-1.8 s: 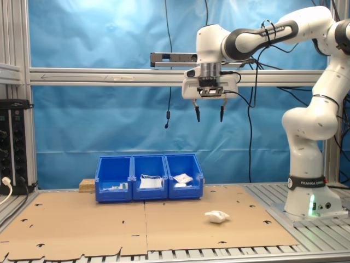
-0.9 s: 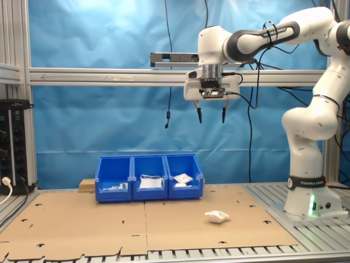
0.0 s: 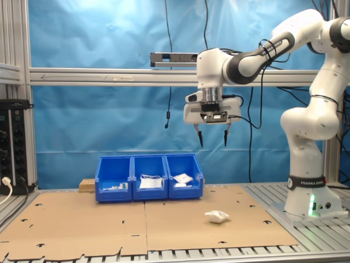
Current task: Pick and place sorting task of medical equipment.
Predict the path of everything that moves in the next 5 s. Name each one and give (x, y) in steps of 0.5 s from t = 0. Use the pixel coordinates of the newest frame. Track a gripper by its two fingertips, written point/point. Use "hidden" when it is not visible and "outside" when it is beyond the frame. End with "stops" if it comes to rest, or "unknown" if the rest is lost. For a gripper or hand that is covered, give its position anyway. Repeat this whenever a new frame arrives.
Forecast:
gripper: (203, 146)/(225, 146) (210, 166)/(232, 163) (203, 176)/(224, 175) (203, 191)/(223, 191) (205, 201)/(221, 203) (213, 207)/(227, 211) (212, 207)/(225, 211) (211, 207)/(224, 212) (212, 212)/(226, 216) (216, 216)/(230, 221) (213, 216)/(227, 221)

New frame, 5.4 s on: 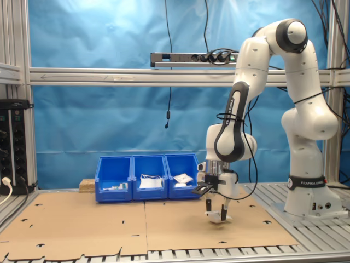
white wrapped gauze roll: (218, 217) (218, 217) (218, 217) (218, 217) (218, 217) (219, 217) (219, 216) (215, 210) (210, 202) (208, 189) (208, 177)
gripper: (210, 215)/(223, 220) (209, 215)/(223, 220) (211, 217)/(225, 221) (212, 218)/(226, 222) (212, 218)/(226, 222) (212, 218)/(224, 222) (215, 219)/(219, 221) (215, 218)/(217, 219) (207, 207)/(209, 208) (204, 194)/(207, 195) (208, 180)/(211, 180)

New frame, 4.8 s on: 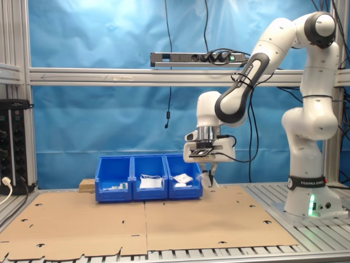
white wrapped gauze roll: (209, 181) (206, 170) (203, 159) (200, 147) (189, 154) (183, 159) (180, 160) (178, 159) (178, 162) (180, 175) (180, 180)
gripper: (206, 187)/(210, 187) (205, 167)/(209, 167) (202, 153)/(205, 152) (198, 152)/(201, 151) (186, 158)/(188, 159) (182, 163)/(184, 163) (179, 163)/(181, 163) (177, 162)/(179, 162) (177, 162)/(179, 162) (177, 162)/(179, 162) (174, 160)/(183, 164)

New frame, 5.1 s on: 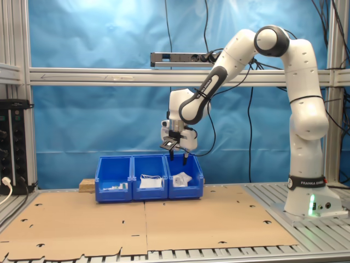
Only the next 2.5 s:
gripper: (173, 160)/(184, 164) (172, 159)/(184, 164) (167, 149)/(181, 154) (171, 133)/(188, 137) (184, 117)/(203, 120) (198, 112)/(218, 113)

